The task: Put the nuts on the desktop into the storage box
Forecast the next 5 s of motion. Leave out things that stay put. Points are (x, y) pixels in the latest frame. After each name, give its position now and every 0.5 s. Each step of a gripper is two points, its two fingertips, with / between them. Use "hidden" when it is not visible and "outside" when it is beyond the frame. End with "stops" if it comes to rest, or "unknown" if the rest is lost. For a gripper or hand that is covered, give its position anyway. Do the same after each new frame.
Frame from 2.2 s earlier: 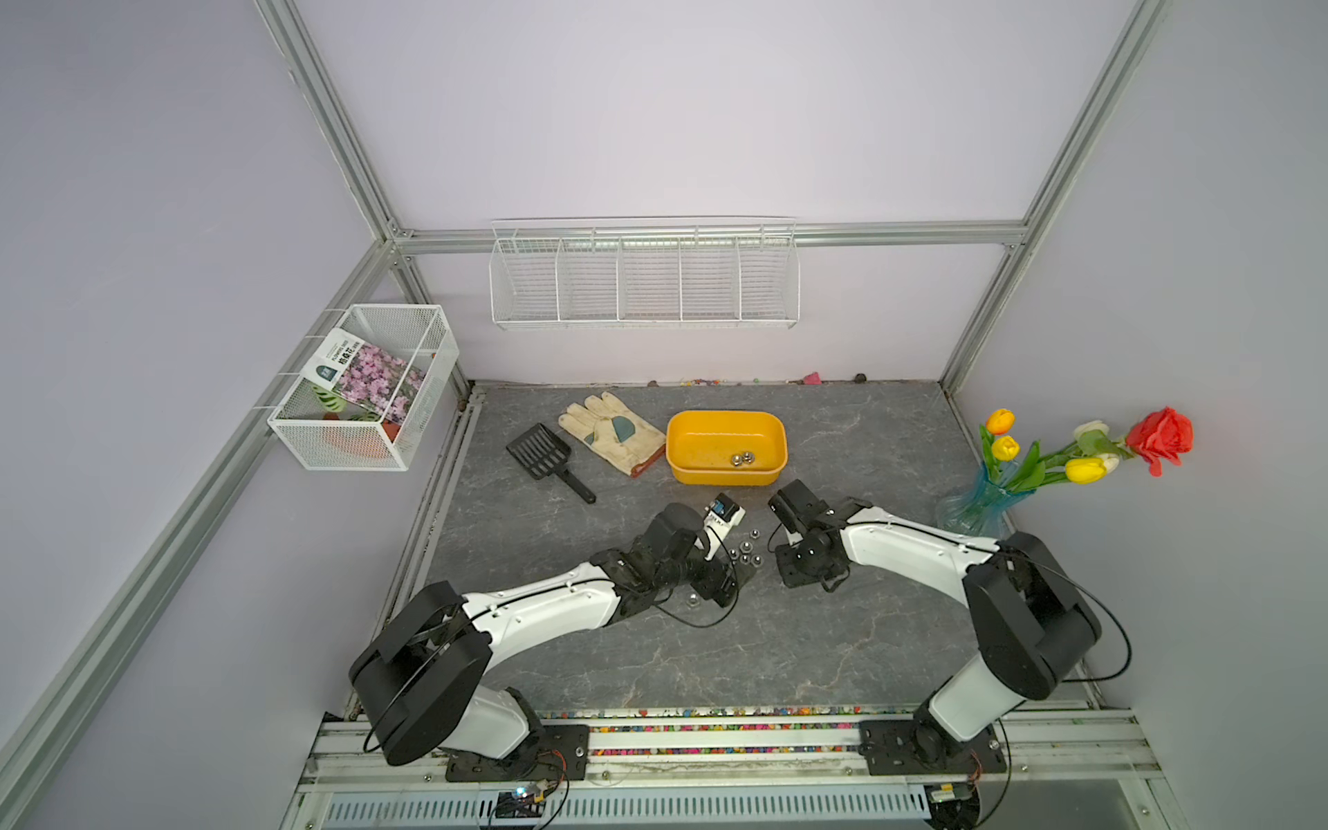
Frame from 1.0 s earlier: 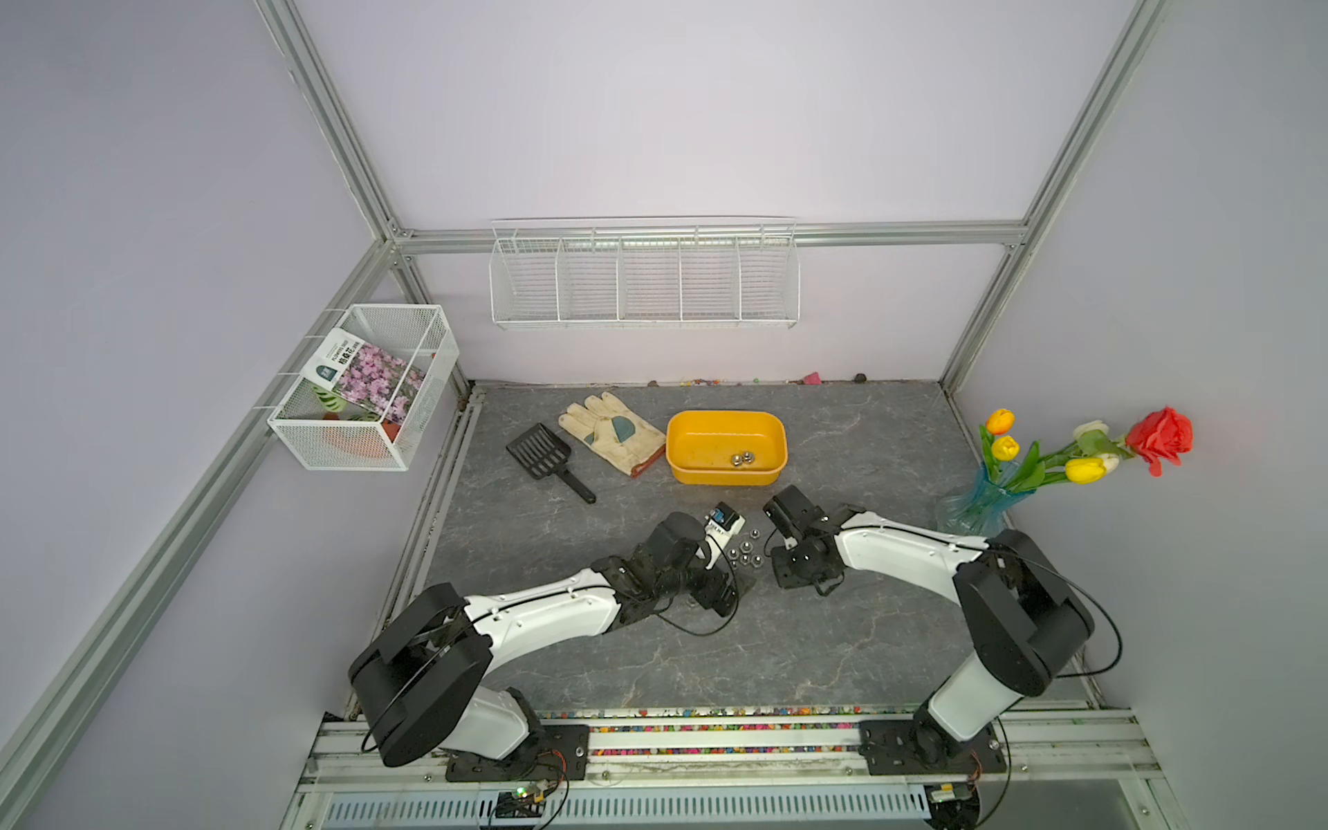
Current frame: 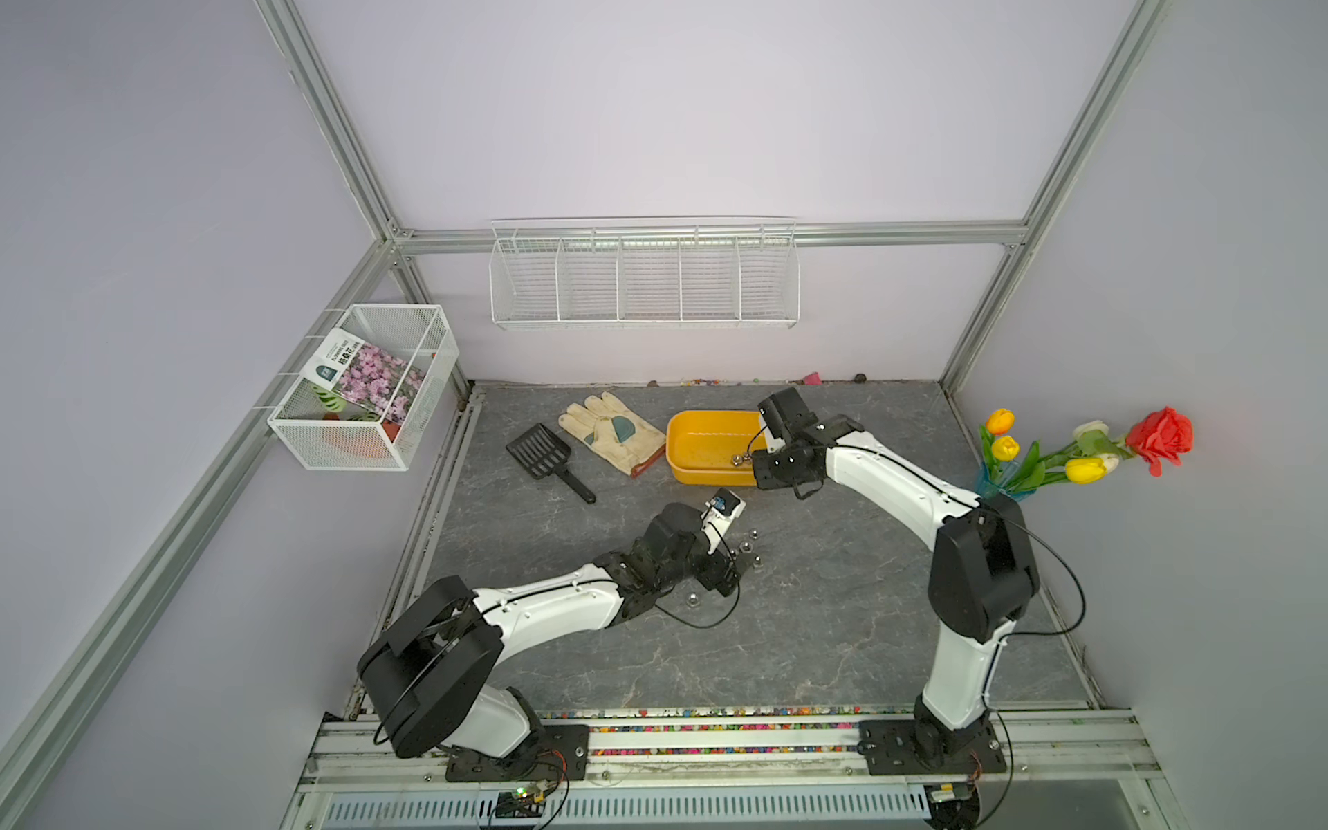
robot's left gripper: (714, 520)/(754, 556) (706, 487)/(746, 519) (702, 483)/(741, 514) (703, 484)/(741, 515) (698, 478)/(737, 511) (684, 484)/(726, 515) (678, 512)/(720, 542) (687, 526)/(727, 559) (690, 536)/(729, 569) stops
robot's right gripper: (764, 477)/(772, 476) (742, 449)/(749, 448) (740, 453)/(747, 452) (736, 453)/(751, 452) (736, 446)/(754, 444) (747, 463)/(766, 458) (751, 520)/(771, 515) (745, 529)/(764, 524) stops

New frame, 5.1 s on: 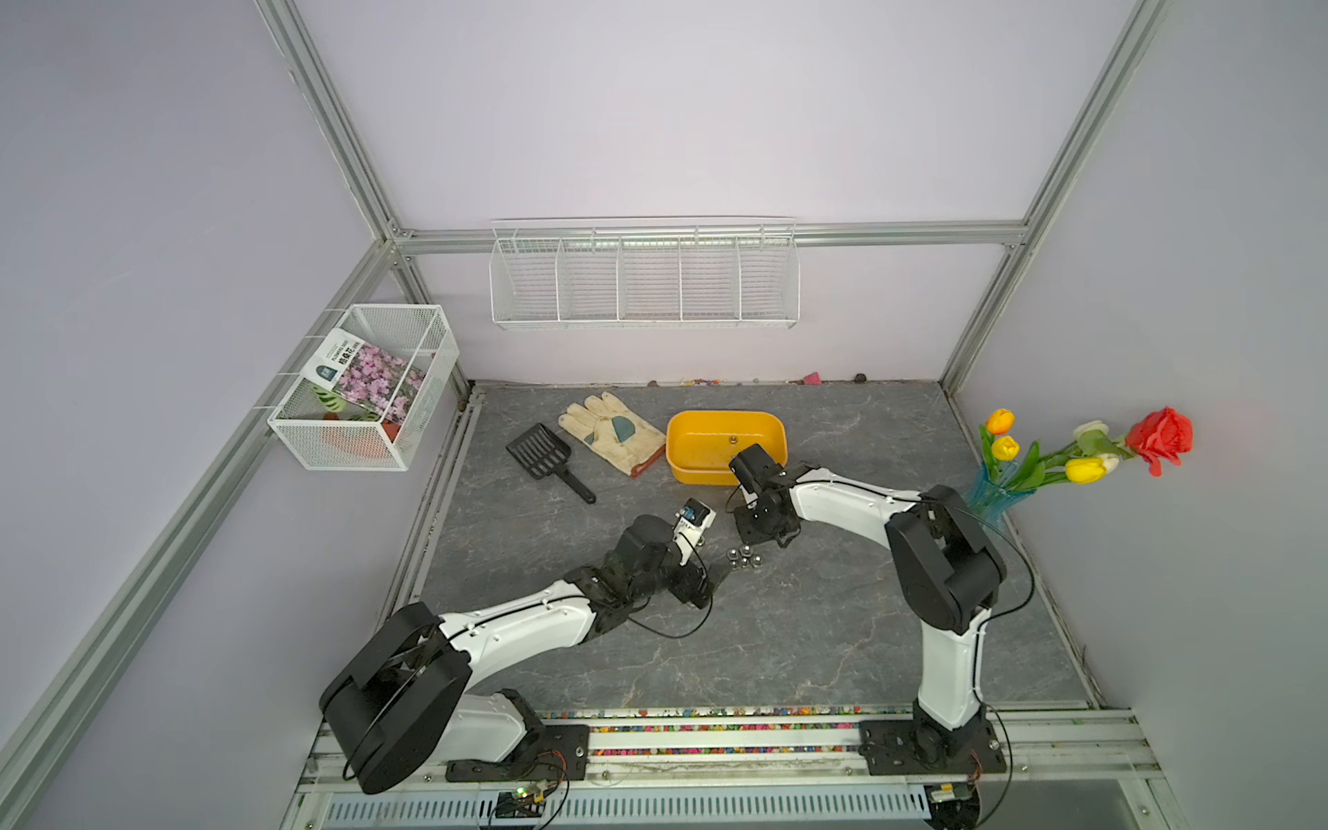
robot's left gripper: (689, 537)/(729, 570) (689, 536)/(729, 569) (700, 512)/(740, 546) (699, 496)/(739, 527) (700, 495)/(740, 527) (701, 495)/(740, 527) (698, 486)/(738, 521) (679, 483)/(724, 512) (629, 517)/(680, 531) (622, 566)/(668, 574) (635, 585)/(666, 591)
robot's right gripper: (750, 536)/(759, 533) (746, 521)/(756, 519) (739, 451)/(748, 449) (741, 458)/(750, 457) (739, 462)/(751, 460) (736, 462)/(754, 459) (732, 446)/(751, 443) (728, 441)/(748, 436) (734, 511)/(753, 502) (738, 558)/(755, 549) (738, 567)/(755, 558)

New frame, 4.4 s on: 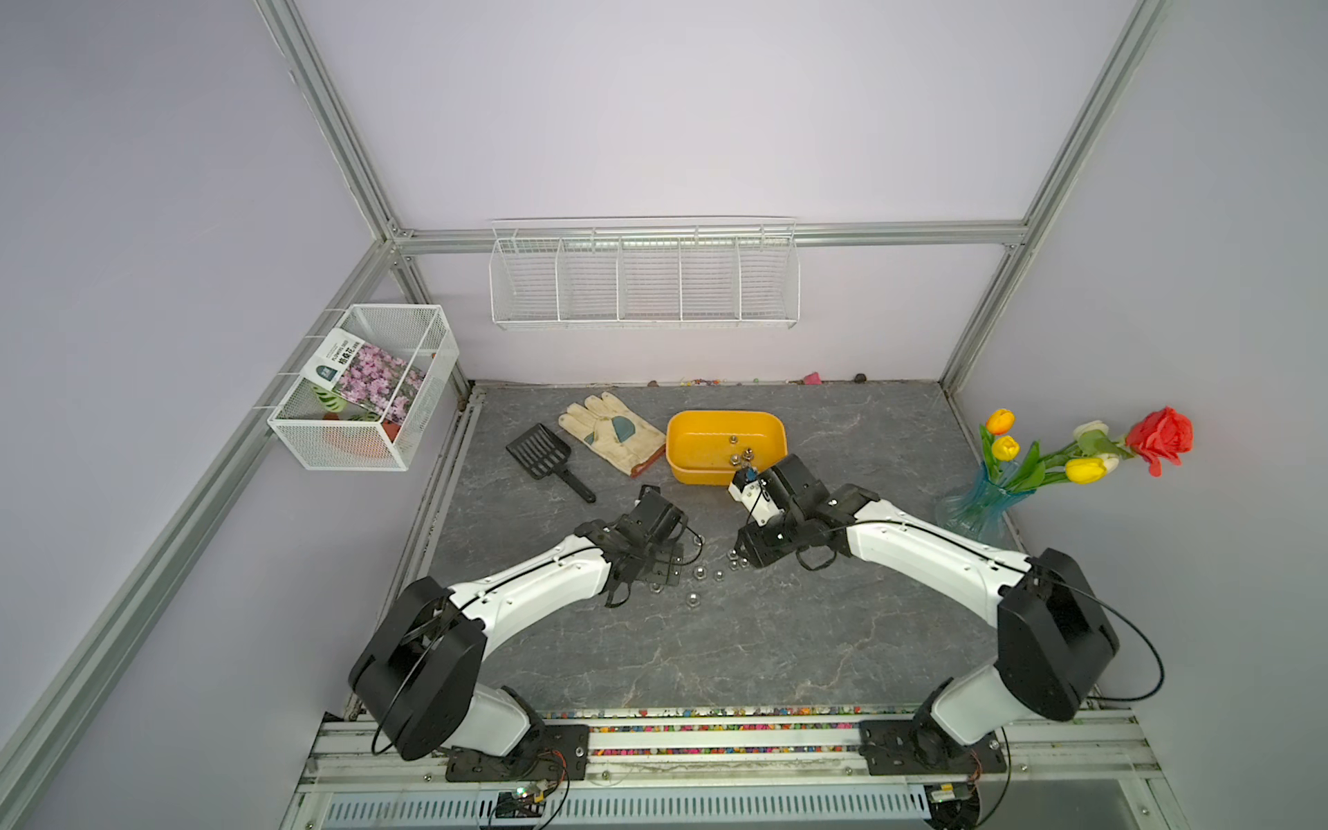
small silver nut: (656, 583) hidden hidden hidden hidden hidden hidden hidden hidden hidden (693, 461)
robot's left gripper: (623, 554)/(671, 562) (631, 585)/(665, 591) (644, 587)/(667, 591) (651, 587)/(664, 590) (656, 578)/(669, 581) (673, 522)/(687, 525) (683, 460)/(695, 462) (683, 457)/(694, 459) (695, 457)/(706, 459) (691, 456)/(711, 461) (690, 438)/(715, 444)
robot's right gripper: (736, 552)/(753, 543) (739, 567)/(756, 558) (739, 567)/(756, 558) (739, 567)/(756, 558) (733, 570)/(750, 561) (740, 543)/(756, 538) (741, 497)/(757, 493) (734, 487)/(750, 485) stops

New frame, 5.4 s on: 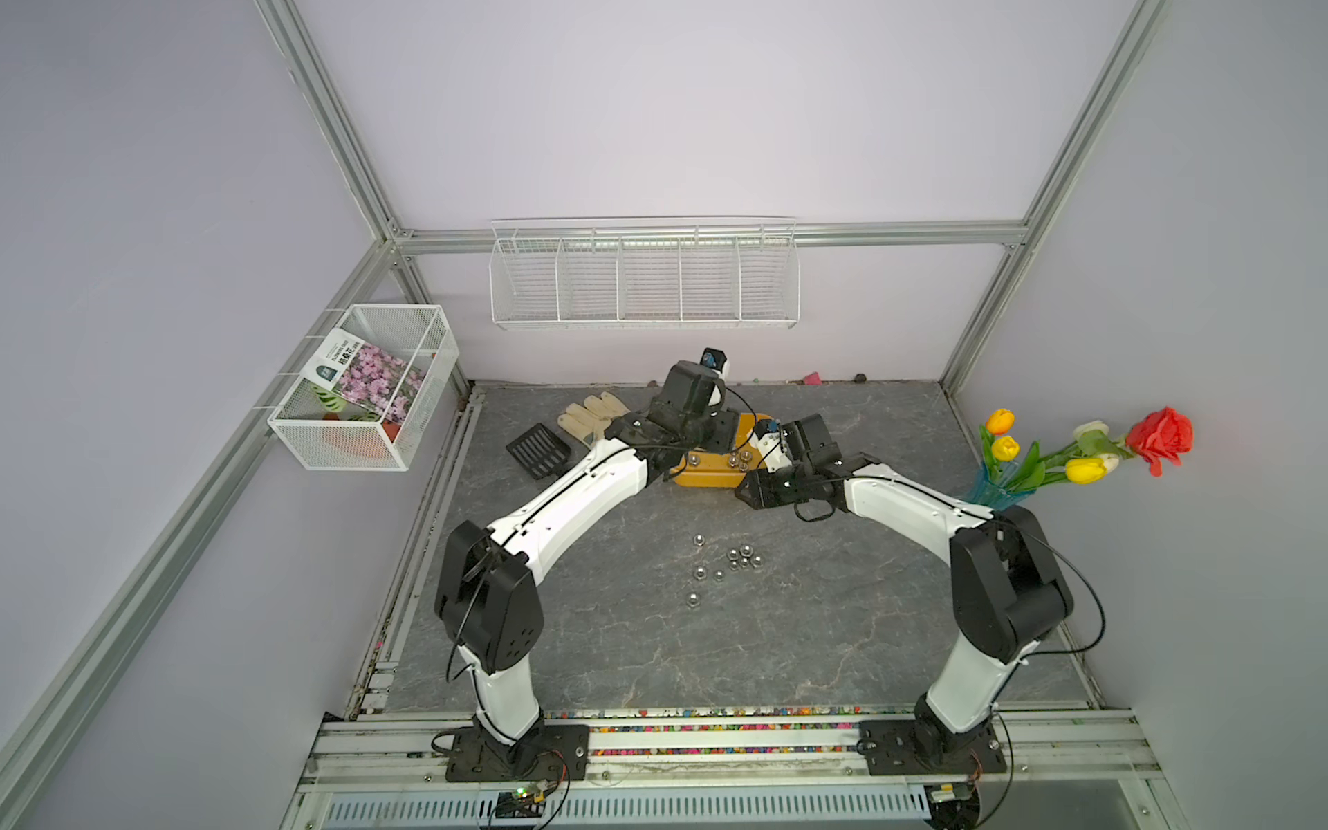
small silver nut: (699, 539) (699, 539) hidden hidden hidden hidden hidden hidden hidden (739, 440) (739, 440)
robot's left gripper: (706, 413)/(737, 422) (678, 515)/(707, 521) (682, 541)/(707, 547) (683, 547)/(703, 551) (691, 541)/(708, 545) (698, 539)/(709, 542) (705, 509)/(716, 512) (703, 457)/(713, 460) (691, 451)/(696, 452) (698, 448)/(702, 448) (690, 433)/(707, 436)
robot's right gripper: (735, 494)/(750, 492) (745, 534)/(762, 529) (755, 551)/(772, 546) (751, 559)/(768, 555) (751, 560)/(767, 556) (751, 561)/(767, 556) (748, 554)/(765, 550) (749, 515)/(765, 512) (742, 501)/(757, 500) stops

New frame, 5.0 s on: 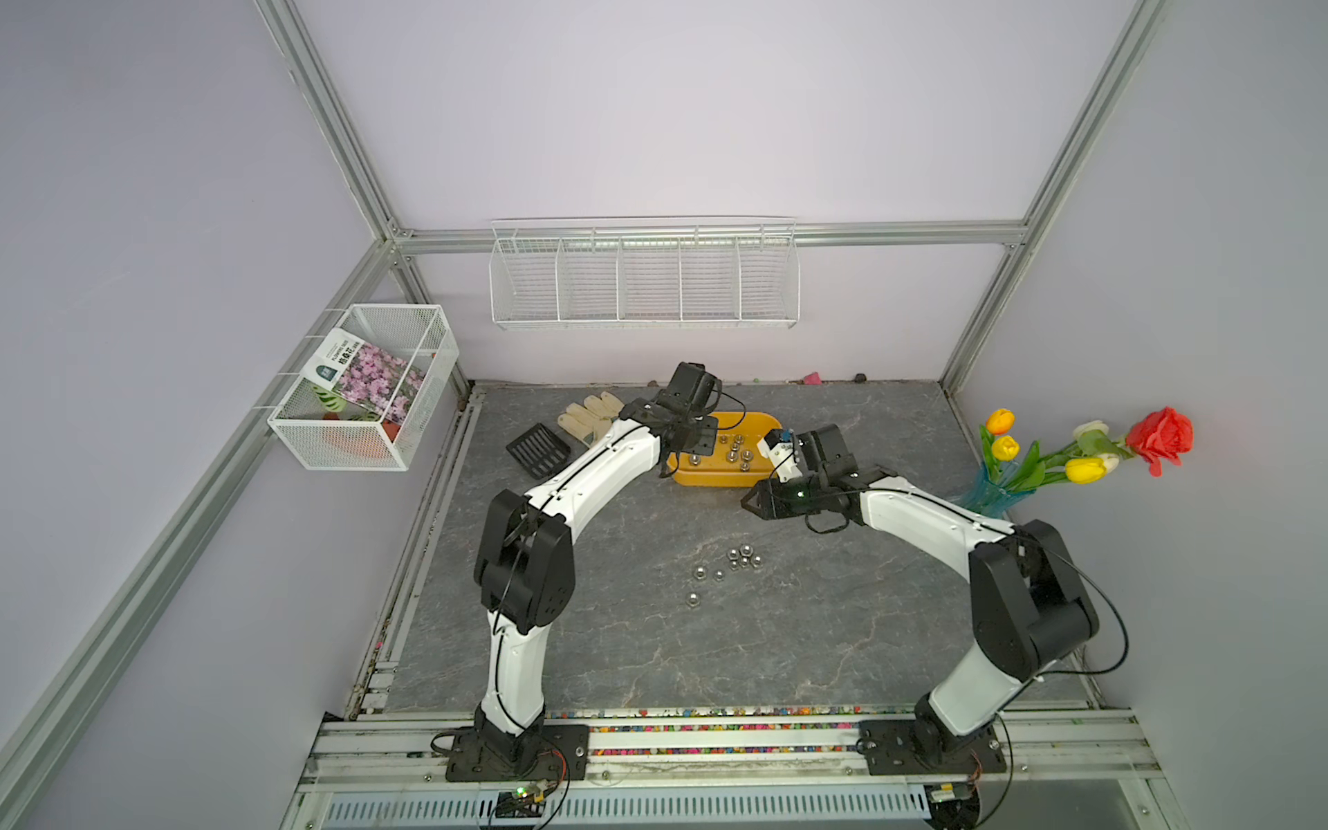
robot's left gripper: (690, 433)/(707, 436) (684, 468)/(711, 474) (674, 518)/(701, 524) (681, 547)/(708, 555) (685, 570)/(709, 577) (690, 577)/(709, 583) (692, 575)/(708, 581) (697, 573)/(708, 577) (697, 549)/(709, 553) (685, 484)/(698, 487) (692, 455)/(704, 458)
robot's right gripper: (741, 505)/(756, 504) (741, 523)/(756, 520) (747, 559)/(763, 555) (747, 585)/(764, 580) (753, 589)/(770, 585) (754, 594)/(771, 590) (754, 594)/(771, 590) (754, 594)/(771, 590) (753, 587)/(770, 582) (758, 536)/(775, 533) (746, 512)/(762, 510)

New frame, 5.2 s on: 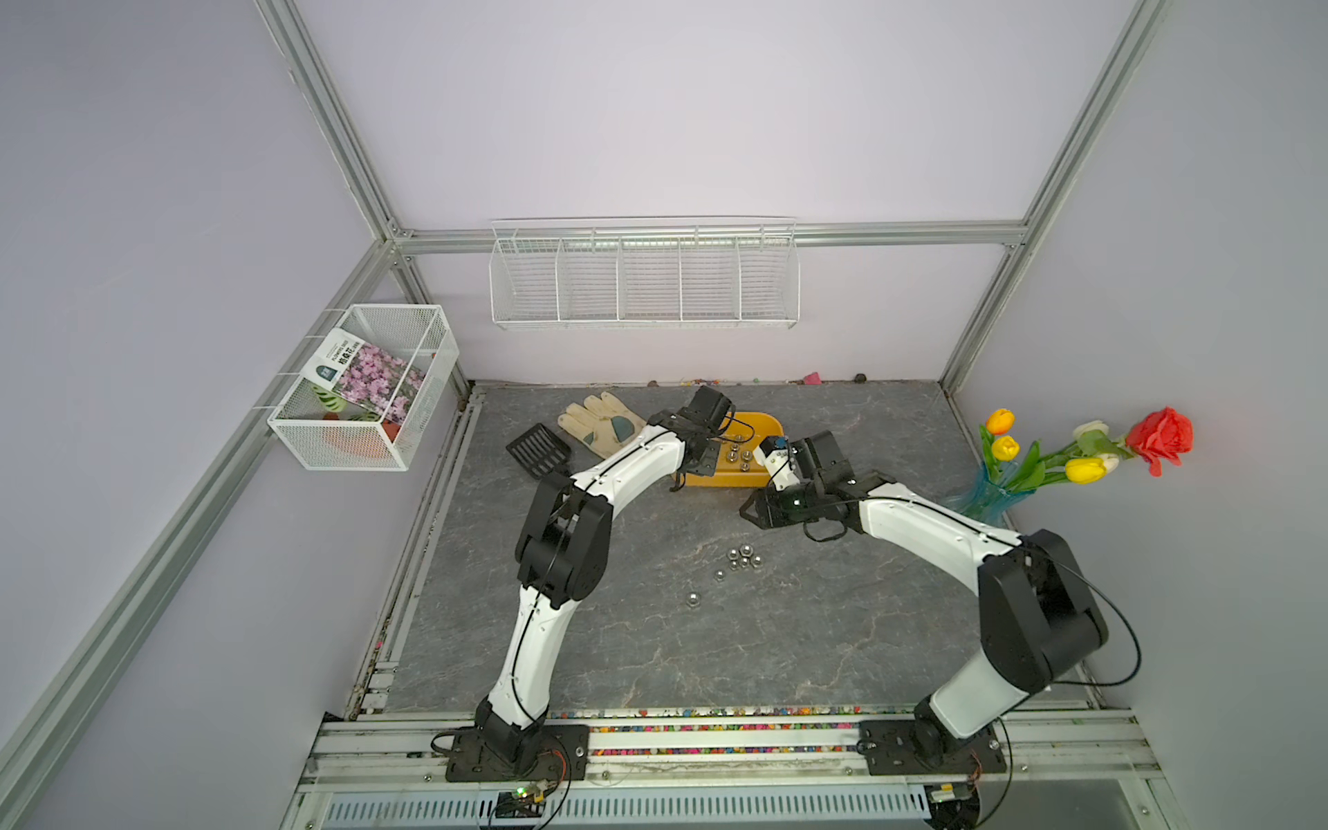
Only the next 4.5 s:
robot's left gripper: (688, 458)/(699, 460) (693, 449)/(704, 452) (694, 453)/(705, 455) (690, 454)/(707, 459) (689, 432)/(714, 438) (679, 415)/(710, 421) (680, 530)/(710, 540) (675, 583)/(704, 592) (679, 602)/(707, 610) (680, 601)/(706, 608)
robot's right gripper: (740, 514)/(756, 511) (736, 516)/(752, 514) (734, 519)/(750, 517) (734, 519)/(750, 517) (736, 517)/(751, 515) (736, 529)/(753, 524) (743, 577)/(760, 571) (752, 608)/(769, 602) stops

